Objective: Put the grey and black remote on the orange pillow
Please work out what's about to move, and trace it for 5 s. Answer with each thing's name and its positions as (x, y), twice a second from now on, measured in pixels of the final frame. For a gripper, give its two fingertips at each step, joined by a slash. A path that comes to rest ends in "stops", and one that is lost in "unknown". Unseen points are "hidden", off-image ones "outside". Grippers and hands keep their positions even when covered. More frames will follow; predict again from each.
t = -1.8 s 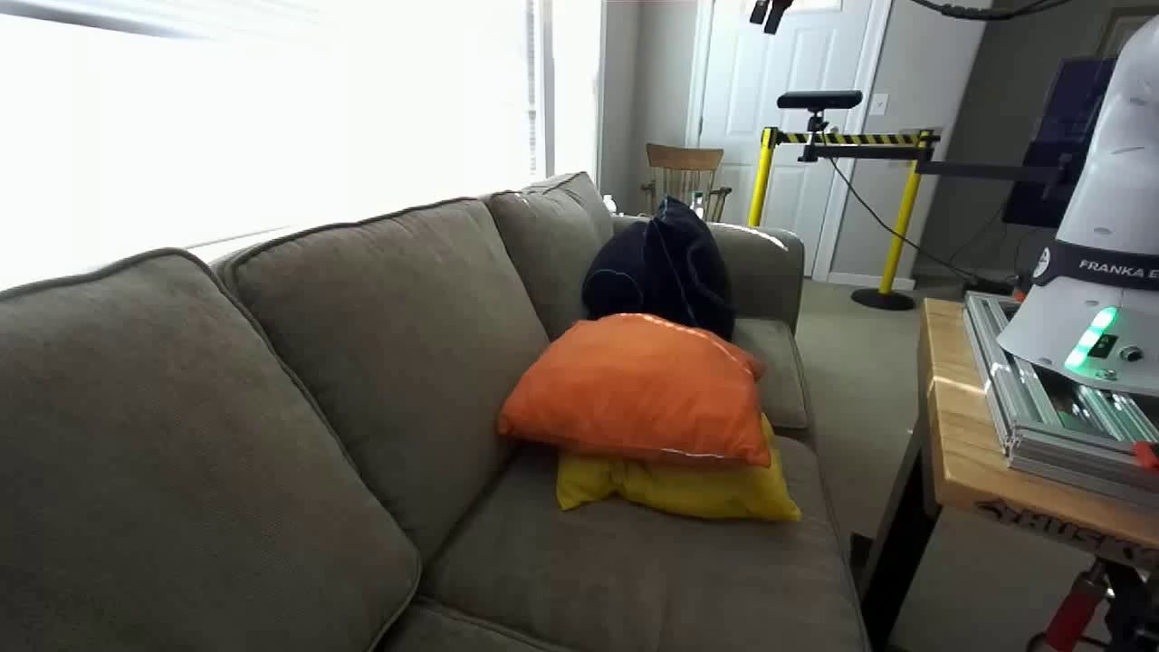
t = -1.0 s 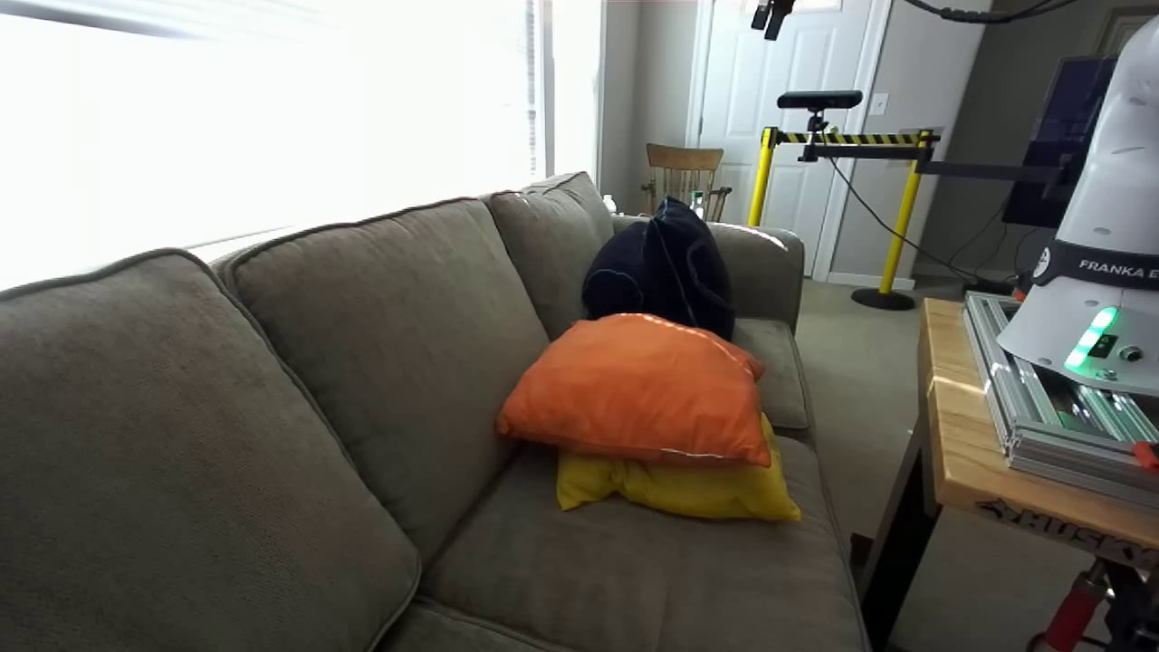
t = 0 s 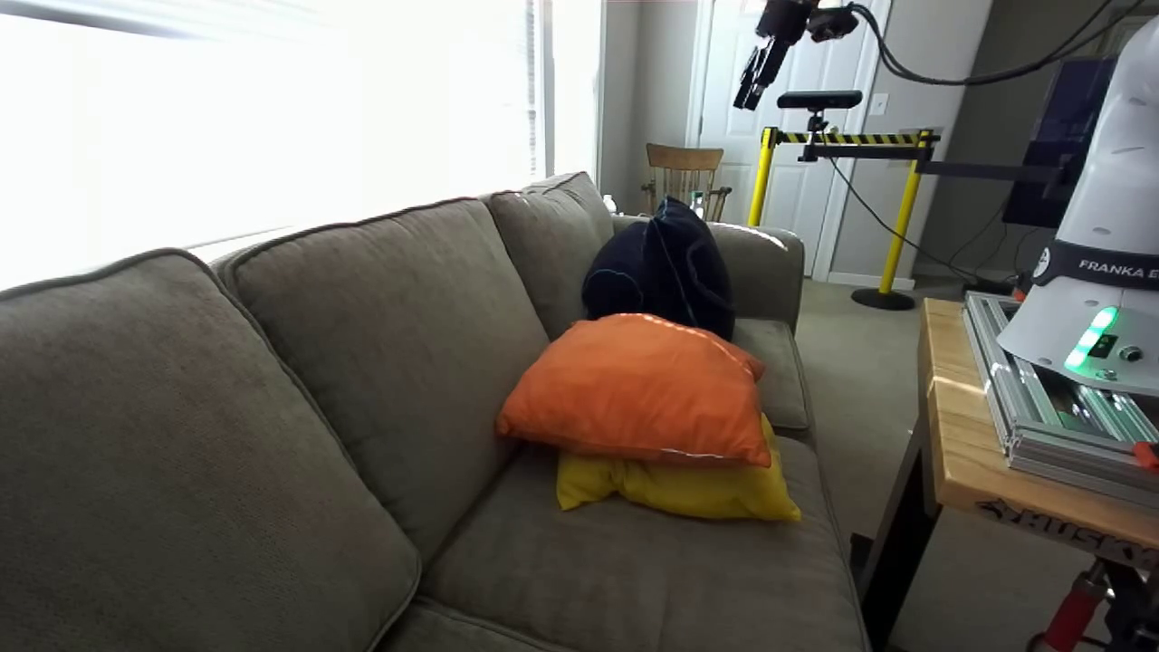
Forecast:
gripper: (739, 108)/(748, 110) (747, 146)/(748, 153) (748, 147)/(748, 155) (764, 197)/(758, 202) (761, 214)/(766, 222) (754, 232)/(759, 245) (729, 252)/(731, 265) (731, 260)/(732, 273) (730, 295)/(723, 310) (715, 311)/(706, 327) (708, 333)/(701, 349)

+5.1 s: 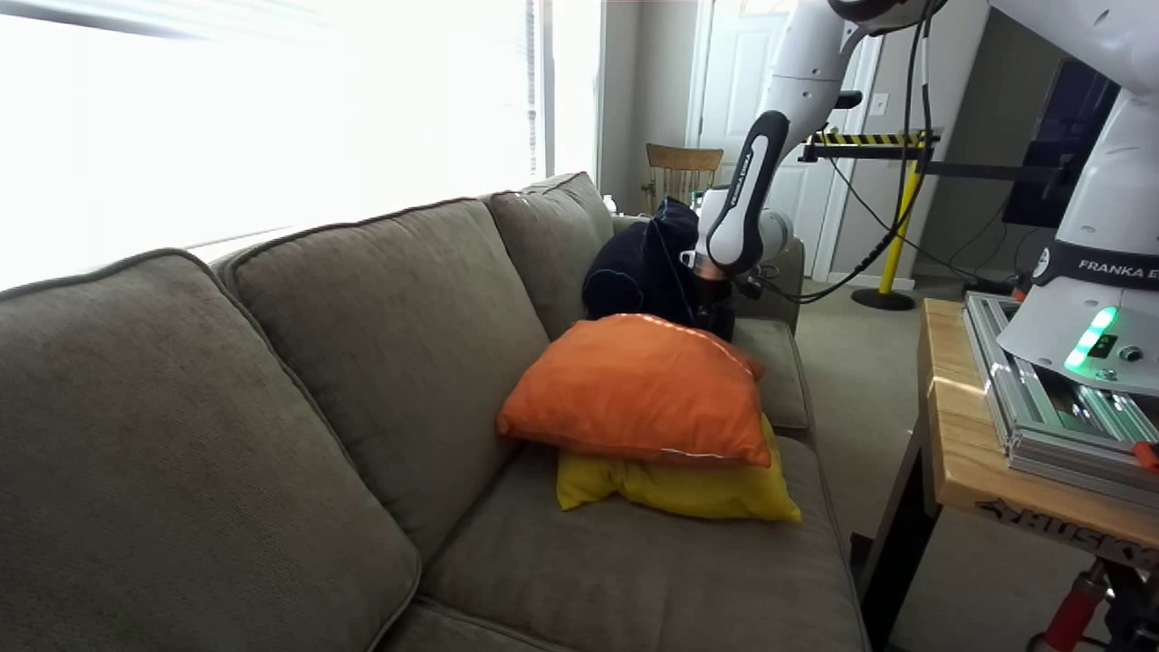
black rounded remote: hidden hidden hidden hidden hidden hidden hidden hidden (631, 302) (636, 279) (637, 266)
gripper: (706, 335)/(700, 352) (702, 339)/(697, 358) (698, 341)/(694, 360) (694, 350)/(692, 370) (695, 363)/(691, 382) (693, 379)/(690, 390) (690, 377)/(687, 388) (667, 342)/(665, 352) (663, 308)/(661, 318) (665, 276)/(670, 286) (663, 269)/(676, 279)

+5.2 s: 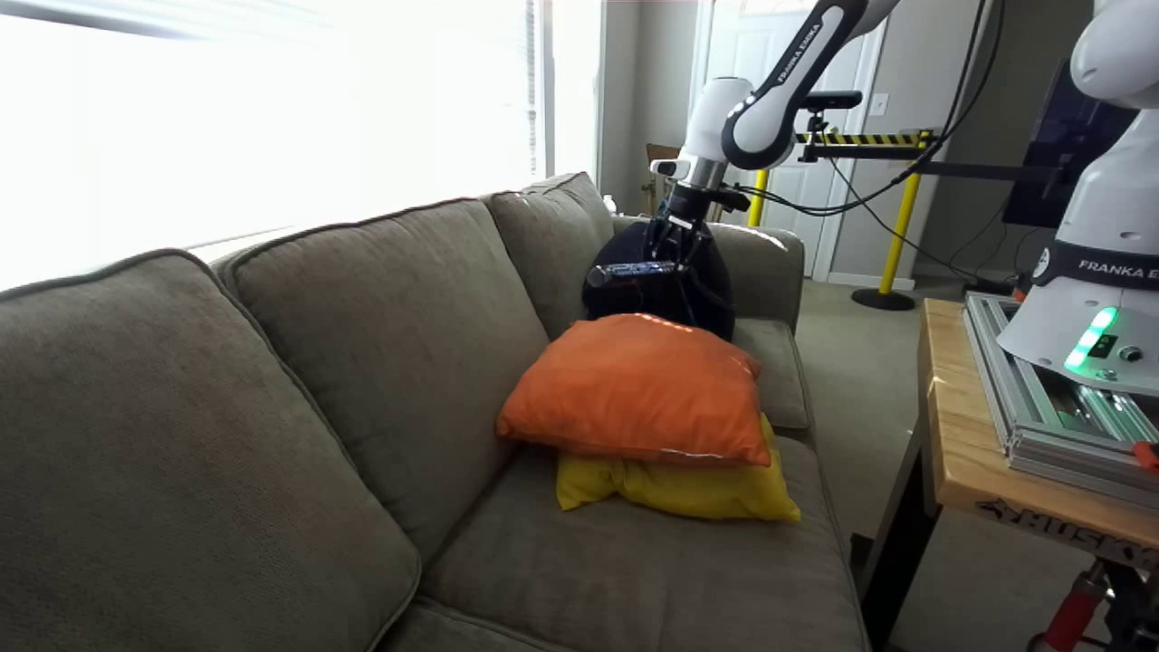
black rounded remote: (634, 272) (627, 280) (627, 295) (623, 315) (624, 331) stops
gripper: (657, 272)/(673, 281) (643, 273)/(662, 281) (638, 281)/(660, 289) (626, 297)/(650, 303) (622, 303)/(654, 310) (618, 295)/(659, 305) (638, 277)/(672, 288) (648, 274)/(680, 285) (659, 286)/(677, 301) (674, 306)/(676, 323) (680, 316)/(671, 334)

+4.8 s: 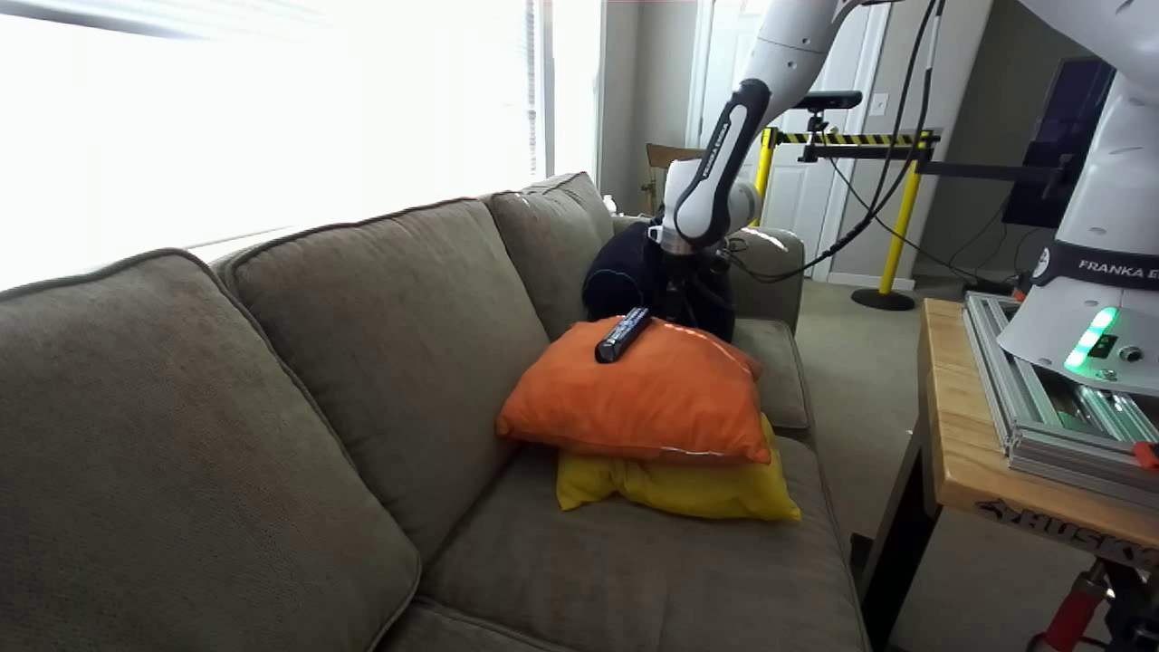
gripper: (678, 311)/(671, 328) (682, 327)/(674, 346) (683, 334)/(676, 354) (680, 338)/(678, 358) (682, 343)/(682, 364) (683, 354)/(683, 375) (675, 366)/(677, 388) (673, 375)/(674, 395) (671, 382)/(672, 393) (660, 373)/(660, 377) (655, 344)/(655, 348)

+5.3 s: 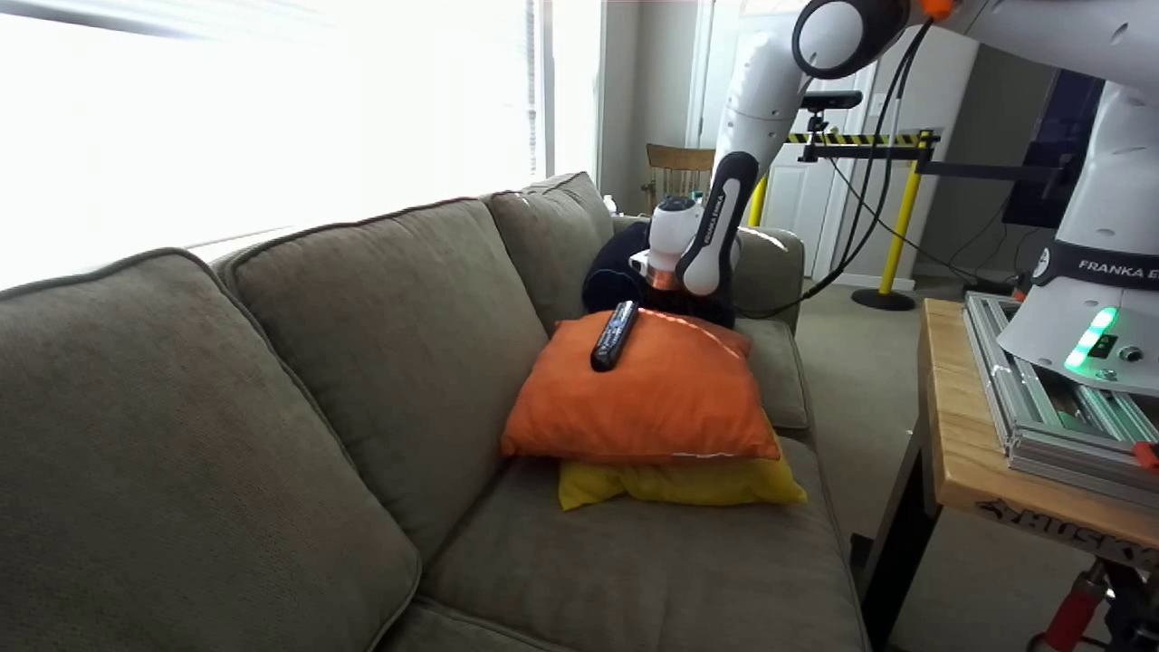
gripper: (656, 337)/(656, 344) (657, 329)/(657, 332) (662, 331)/(662, 346) (671, 336)/(671, 359) (674, 350)/(675, 369) (676, 364)/(677, 371) (677, 361)/(678, 377) stops

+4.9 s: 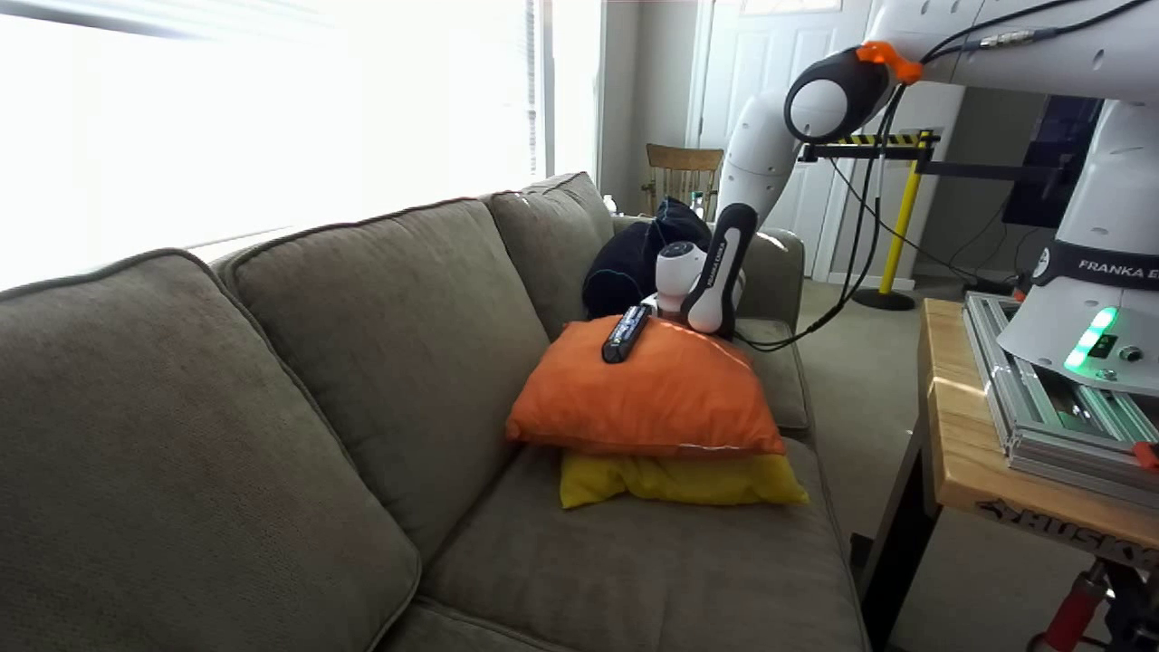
dark grey rectangular remote: hidden hidden hidden hidden (623, 319) (626, 293) (631, 286) (637, 282) (642, 279) (659, 295) (675, 313)
gripper: (676, 364)/(677, 385) (676, 370)/(677, 385) (672, 369)/(673, 383) (656, 347)/(656, 361) (650, 317)/(650, 331) (649, 292)/(649, 306) (648, 270)/(652, 283) (650, 261)/(661, 273) (657, 273)/(677, 284) (656, 286)/(681, 294) (659, 303)/(686, 308)

